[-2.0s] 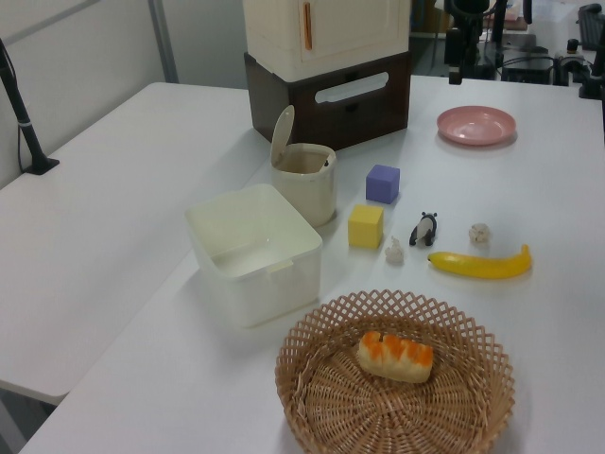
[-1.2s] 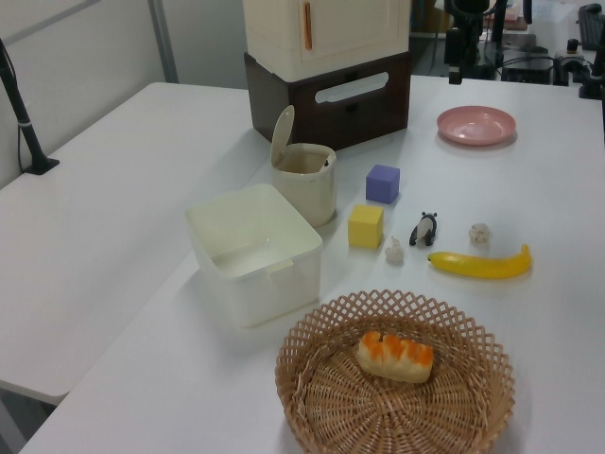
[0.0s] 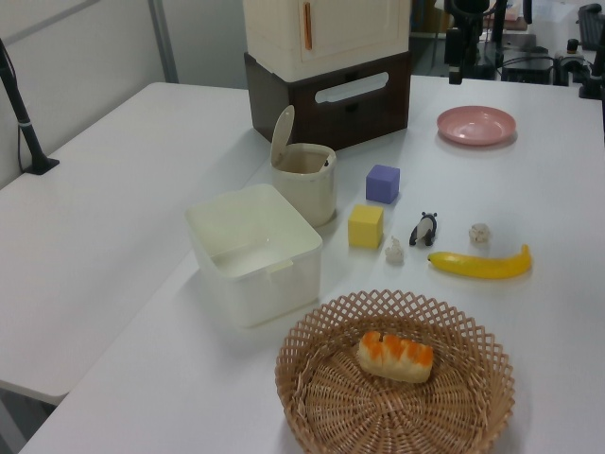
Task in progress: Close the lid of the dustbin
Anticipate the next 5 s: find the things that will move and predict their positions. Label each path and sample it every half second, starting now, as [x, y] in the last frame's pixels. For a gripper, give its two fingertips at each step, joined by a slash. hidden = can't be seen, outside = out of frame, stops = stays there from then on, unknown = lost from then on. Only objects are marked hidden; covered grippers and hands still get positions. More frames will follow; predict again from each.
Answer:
gripper: [470, 65]/[456, 84] [470, 65]/[456, 84] [470, 65]/[456, 84] [465, 75]/[460, 85] [462, 78]/[461, 79] [453, 80]/[453, 80] [409, 76]/[409, 77] [342, 81]/[342, 81] [295, 92]/[295, 92] [273, 92]/[273, 92] [278, 106]/[278, 106]

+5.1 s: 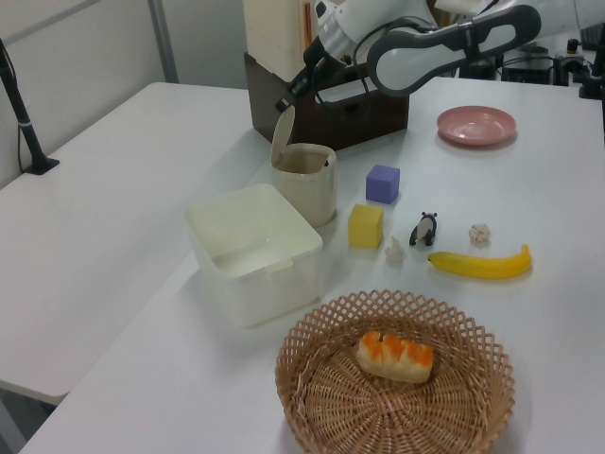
cream dustbin lid: [283, 136] [291, 140] [300, 153] [303, 158] stops
gripper: [280, 108]/[279, 108] [295, 123]/[295, 123] [308, 145]/[308, 145] [311, 158]/[311, 158] [311, 159]/[311, 159] [316, 150]/[316, 150] [353, 108]/[353, 108] [414, 76]/[414, 76] [458, 63]/[458, 64] [463, 69]/[459, 75] [469, 57]/[458, 75]

